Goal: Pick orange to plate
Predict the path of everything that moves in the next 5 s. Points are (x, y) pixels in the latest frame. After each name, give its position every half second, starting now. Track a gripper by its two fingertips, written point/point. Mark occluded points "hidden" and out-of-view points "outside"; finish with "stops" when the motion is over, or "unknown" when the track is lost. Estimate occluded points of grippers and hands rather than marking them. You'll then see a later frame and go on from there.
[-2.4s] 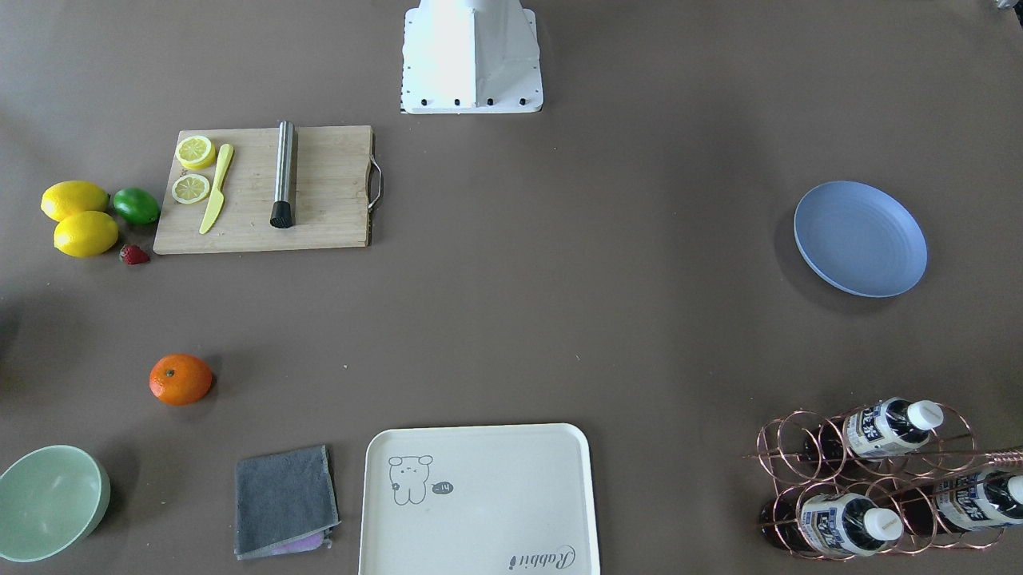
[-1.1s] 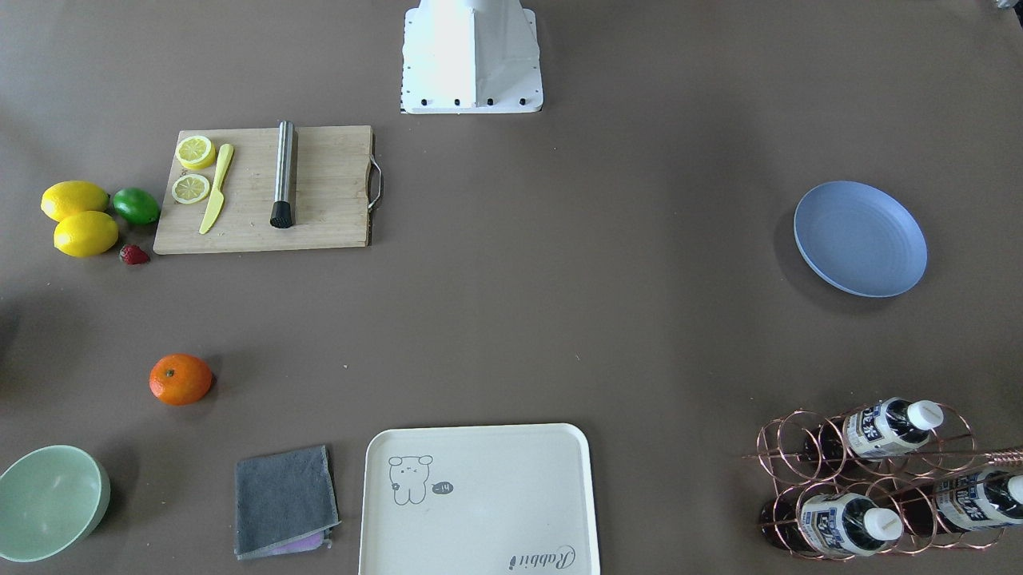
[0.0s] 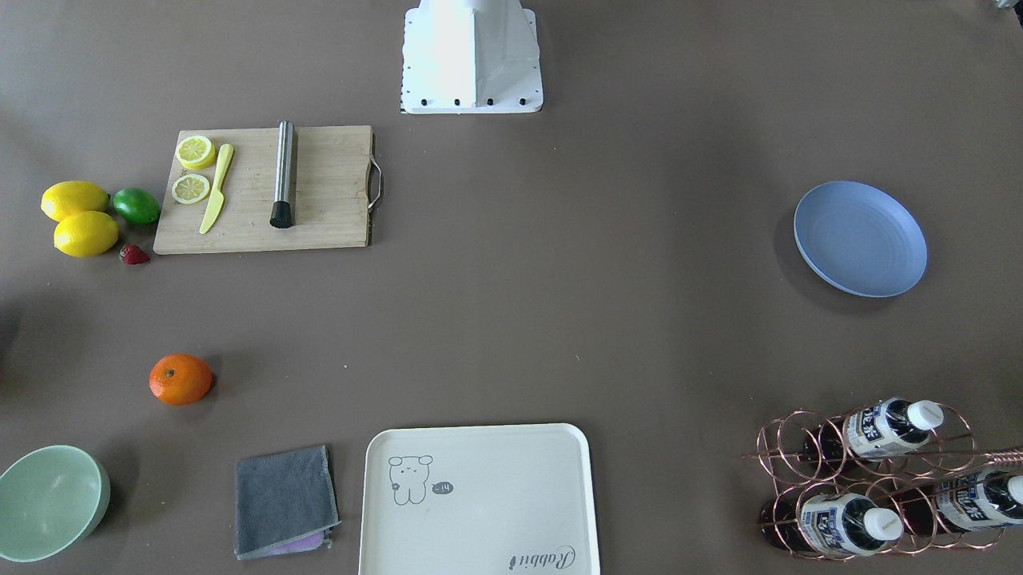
blue plate: (860, 238) (860, 238) (860, 238) (860, 238) (860, 238) (851, 237) (841, 237) (810, 242) (729, 257) (615, 268) (500, 280)
robot's left gripper: outside outside/(1019, 229) (1013, 270)/(957, 257) (967, 266)/(919, 252) (940, 253)/(917, 245) (927, 249)/(925, 248) (921, 251)/(919, 251) (889, 253)/(888, 252) (789, 268)/(788, 267) (647, 286)/(646, 286) (556, 280)/(554, 280)
robot's right gripper: outside outside outside (17, 264)/outside stops

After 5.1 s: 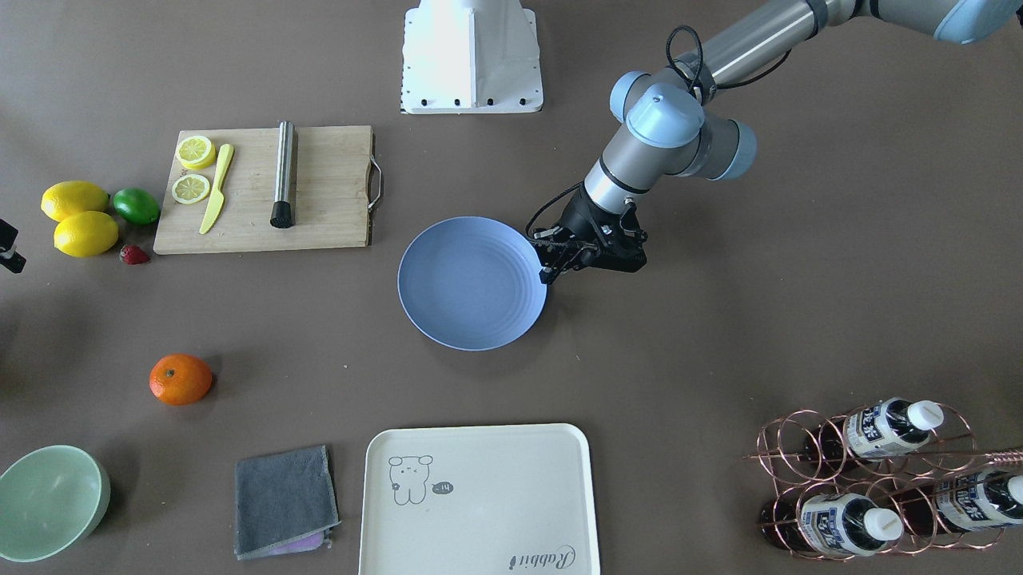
orange: (181, 379) (181, 379) (181, 379) (181, 379) (181, 379) (181, 379) (197, 376) (231, 372) (266, 367) (361, 327) (448, 289)
robot's left gripper: (549, 279)/(547, 279) (545, 278)/(542, 277) (650, 279)/(604, 270) (849, 269)/(795, 256) (987, 244)/(930, 228) (1004, 232)/(947, 216) (1006, 231)/(948, 216) stops
robot's right gripper: (22, 268)/outside (26, 269)/outside (43, 280)/outside (136, 316)/(69, 319) (185, 350)/(120, 351) (203, 371)/(139, 373) (211, 380)/(149, 382) (222, 379)/(167, 379) (268, 375)/(219, 373) (424, 328)/(378, 318) (476, 293)/(433, 283)

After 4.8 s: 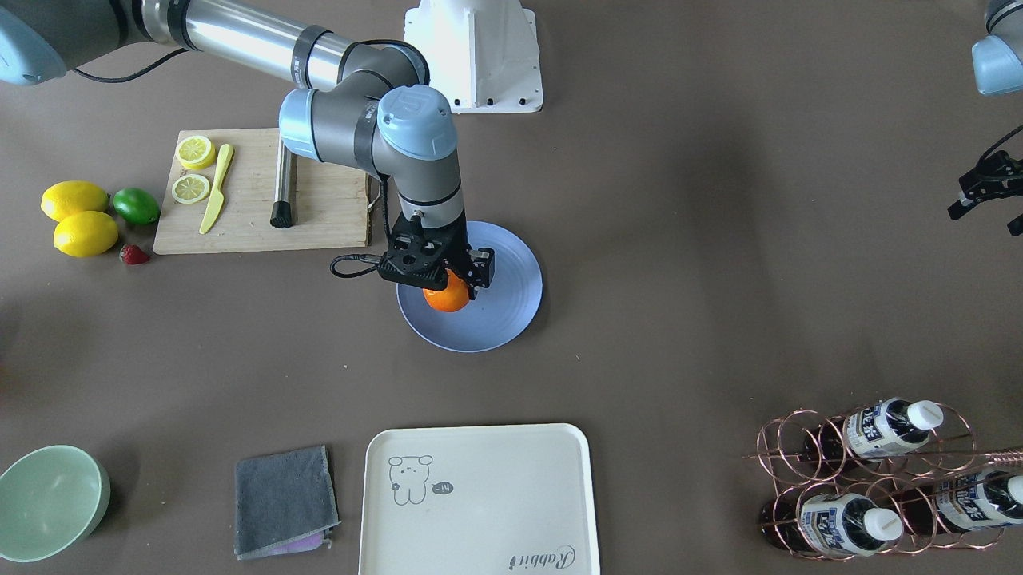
robot's left gripper: (1011, 231)/(955, 216) (1012, 227)/(955, 212) (1012, 227)/(956, 212) (1014, 222)/(958, 209) outside/(988, 192) outside outside stops
robot's right gripper: (472, 298)/(429, 288) (478, 290)/(436, 281) (496, 286)/(446, 277) (480, 306)/(421, 297) (335, 345)/(271, 340) (163, 327)/(92, 330) outside outside outside stops

